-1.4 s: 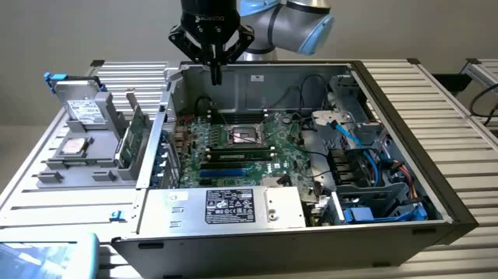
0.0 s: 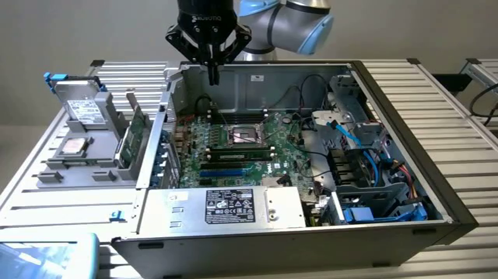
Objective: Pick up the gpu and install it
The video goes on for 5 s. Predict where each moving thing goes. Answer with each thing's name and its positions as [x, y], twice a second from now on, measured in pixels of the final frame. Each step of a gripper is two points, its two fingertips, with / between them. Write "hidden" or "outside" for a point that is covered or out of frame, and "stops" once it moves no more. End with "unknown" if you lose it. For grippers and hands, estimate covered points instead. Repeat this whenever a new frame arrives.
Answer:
gripper: [213, 80]/[212, 80] [201, 80]/[200, 80] [188, 80]/[187, 80] [175, 80]/[174, 80] [162, 81]/[161, 81] [151, 84]/[150, 84] [139, 87]/[138, 87] [127, 88]/[126, 88] [114, 90]/[113, 90] [102, 91]/[101, 91] [99, 91]/[98, 91]

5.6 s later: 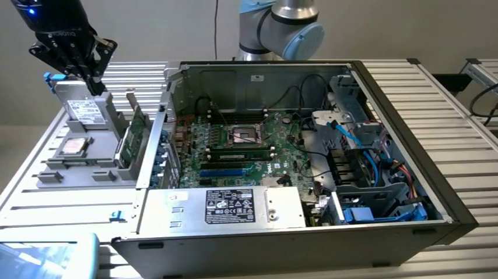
gripper: [99, 91]/[98, 91] [99, 91]/[98, 91] [105, 91]/[92, 91] [109, 92]/[89, 92] [112, 96]/[90, 96] [113, 99]/[92, 99] [115, 103]/[94, 103] [117, 107]/[96, 107] [118, 110]/[98, 110] [120, 113]/[100, 113] [121, 116]/[102, 116]

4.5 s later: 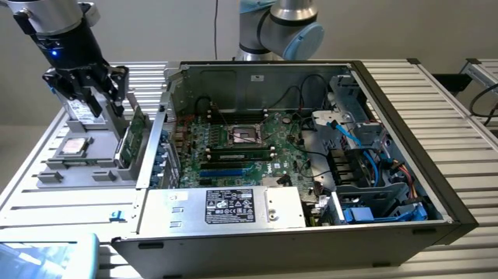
gripper: [120, 113]/[100, 113] [121, 116]/[102, 116] [123, 120]/[103, 120] [125, 123]/[106, 123] [127, 125]/[108, 125] [129, 126]/[110, 127] [130, 128]/[112, 129] [132, 132]/[113, 132] [133, 135]/[115, 135] [135, 137]/[117, 138] [137, 139]/[119, 139]

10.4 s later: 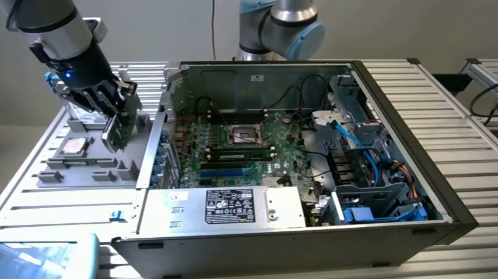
green graphics card: [121, 118] [116, 110] [111, 101] [107, 93] [104, 85] [101, 78] [105, 72] [113, 69] [121, 66] [131, 63] [146, 63]
gripper: [126, 121]/[117, 122] [122, 113]/[113, 114] [118, 105]/[109, 105] [113, 96]/[104, 96] [108, 88]/[98, 88] [106, 79]/[96, 79] [108, 70]/[97, 70] [111, 62]/[99, 61] [123, 58]/[111, 58] [138, 58]/[125, 58] [152, 59]/[140, 59]

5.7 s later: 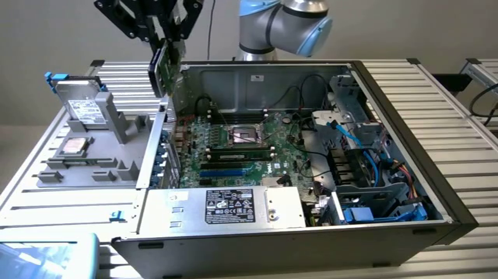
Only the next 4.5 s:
green graphics card: [167, 64] [181, 64] [195, 65] [210, 66] [224, 67] [235, 68] [247, 69] [259, 71] [272, 73] [280, 75]
gripper: [173, 59]/[161, 59] [188, 59]/[176, 59] [202, 60]/[190, 60] [217, 61]/[205, 60] [231, 61]/[219, 61] [243, 62]/[231, 62] [252, 63]/[239, 63] [262, 64]/[250, 64] [275, 67]/[263, 66] [284, 71]/[272, 70]

